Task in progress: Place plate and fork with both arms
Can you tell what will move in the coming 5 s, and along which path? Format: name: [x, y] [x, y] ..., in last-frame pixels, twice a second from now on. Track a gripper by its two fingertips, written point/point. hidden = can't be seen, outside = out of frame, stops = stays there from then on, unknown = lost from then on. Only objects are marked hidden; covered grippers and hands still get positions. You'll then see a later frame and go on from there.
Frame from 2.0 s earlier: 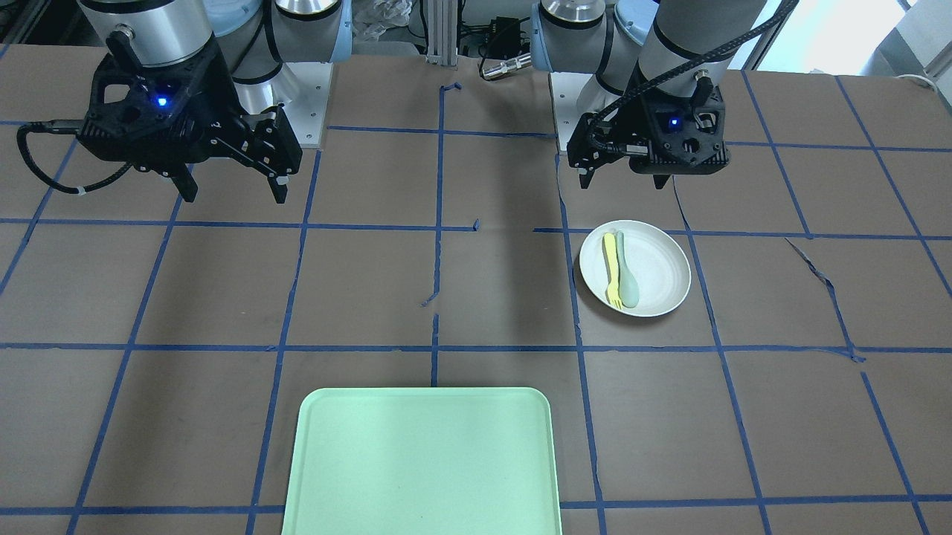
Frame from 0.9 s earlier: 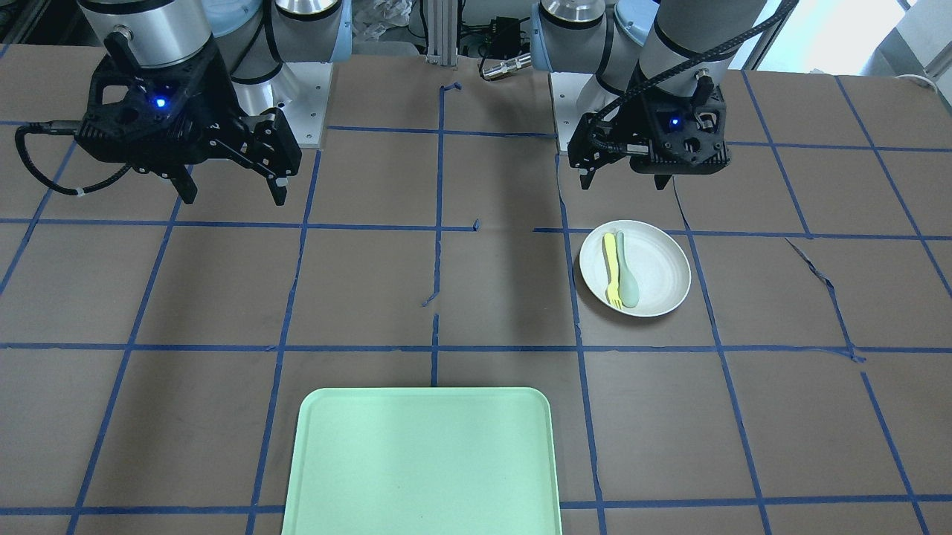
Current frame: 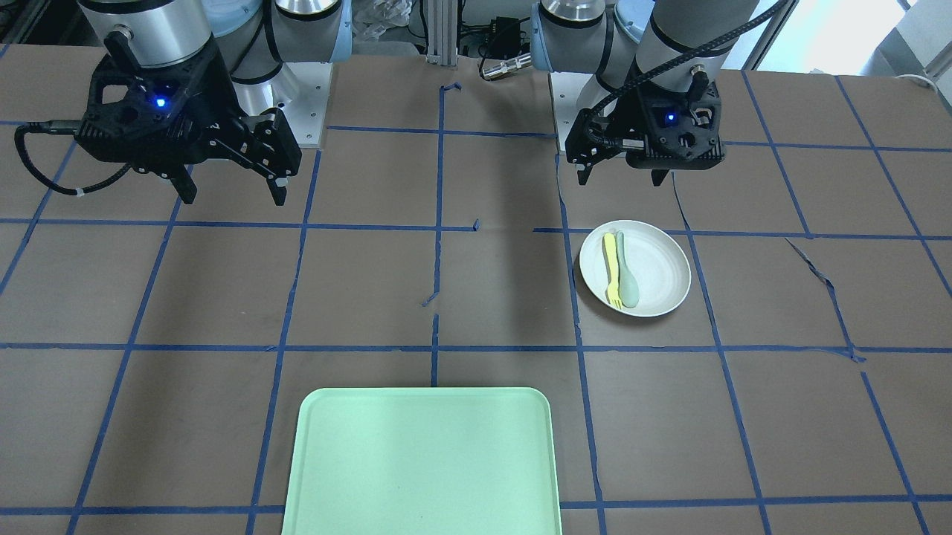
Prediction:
robot's left gripper: [650, 182]/[583, 181] [652, 186]/[584, 183] [655, 190]/[587, 187] [713, 215]/[650, 217] [760, 235]/[706, 239] [755, 252]/[711, 255] [721, 259]/[684, 262] [702, 259]/[670, 263] [690, 258]/[662, 261] [676, 261]/[672, 262] [683, 270]/[680, 270]

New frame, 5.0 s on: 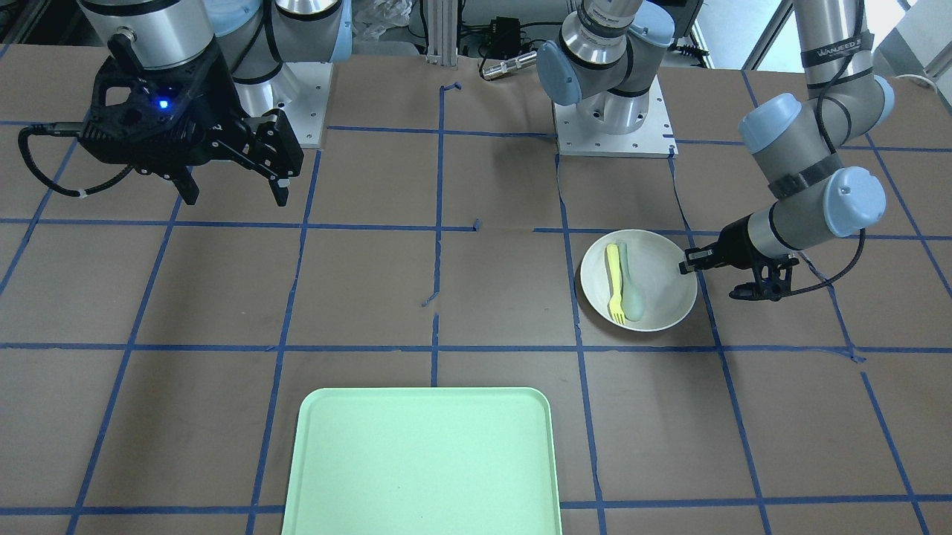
white round plate: [638, 279] [646, 299] [631, 340] [597, 398] [558, 443] [506, 458] [454, 473] [431, 475] [421, 473] stops
yellow plastic fork: [614, 284] [622, 304] [604, 344] [568, 401] [528, 446] [477, 461] [427, 477] [405, 479] [396, 476] stops
pale green spoon: [629, 284] [638, 304] [621, 343] [587, 398] [548, 442] [497, 458] [446, 474] [425, 477] [415, 474] stops
robot's left gripper: [683, 270]/[680, 270] [695, 288]/[693, 288] [704, 312]/[702, 312] [690, 366]/[688, 366] [609, 427]/[606, 427] [534, 459]/[531, 459] [507, 466]/[505, 466] [497, 471]/[494, 471] [487, 467]/[484, 467] [502, 471]/[467, 470] [584, 422]/[522, 423]
robot's right gripper: [281, 201]/[198, 200] [281, 201]/[198, 200] [281, 201]/[198, 200] [281, 201]/[198, 199] [280, 201]/[197, 199] [280, 201]/[197, 199] [279, 201]/[196, 199] [279, 201]/[196, 199] [280, 201]/[197, 199] [286, 209]/[204, 208] [312, 317]/[236, 318]

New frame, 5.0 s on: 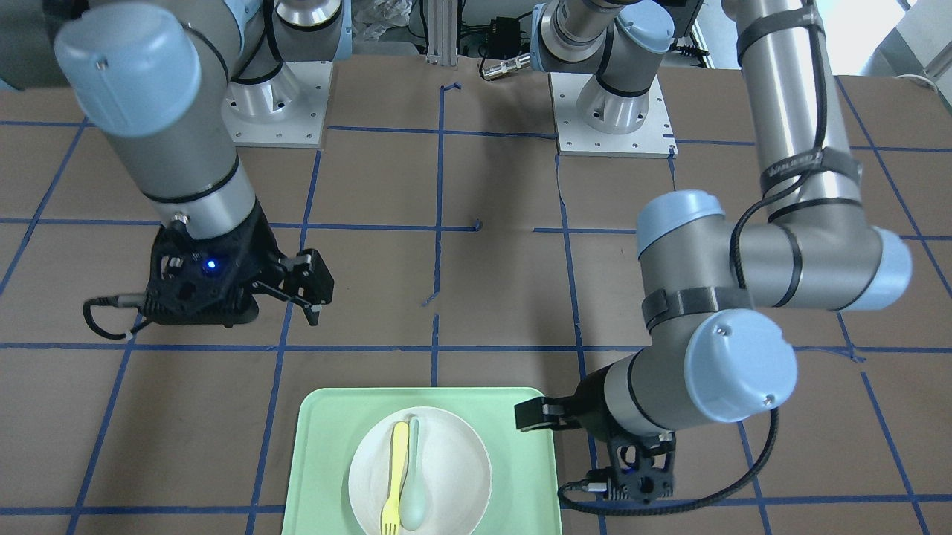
yellow plastic fork: [396, 477] [396, 477] [396, 477] [395, 477] [395, 478] [394, 479] [394, 479] [392, 480] [389, 481] [370, 479] [344, 476]
robot's left gripper: [584, 422]/[522, 423] [658, 302]/[589, 304] [663, 216]/[594, 216] [657, 220]/[593, 222] [663, 199]/[599, 207] [660, 201]/[597, 209] [657, 204]/[595, 212] [651, 202]/[590, 210] stops
robot's right gripper: [312, 317]/[236, 318] [357, 412]/[293, 414] [391, 467]/[348, 469] [397, 478]/[367, 478] [404, 476]/[376, 476] [402, 476]/[381, 475] [404, 475]/[381, 475] [406, 471]/[386, 470] [401, 468]/[394, 468] [389, 461]/[382, 461] [343, 456]/[337, 456]

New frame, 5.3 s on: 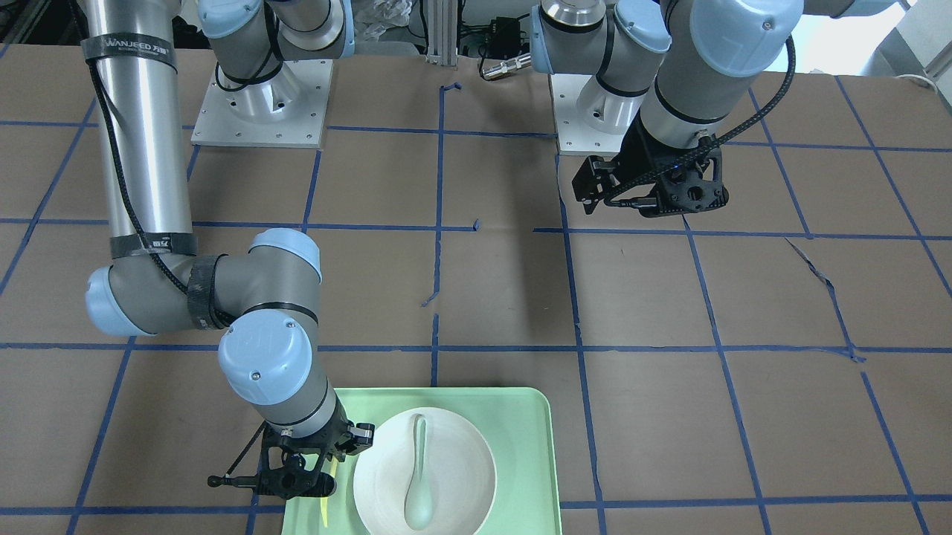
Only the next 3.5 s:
yellow plastic fork: [329, 474] [337, 473] [346, 471] stops
robot's right gripper: [342, 455]/[336, 455] [351, 453]/[323, 452] [353, 433]/[289, 430] [310, 348]/[236, 343] [280, 233]/[201, 227] [281, 217]/[202, 210] stops

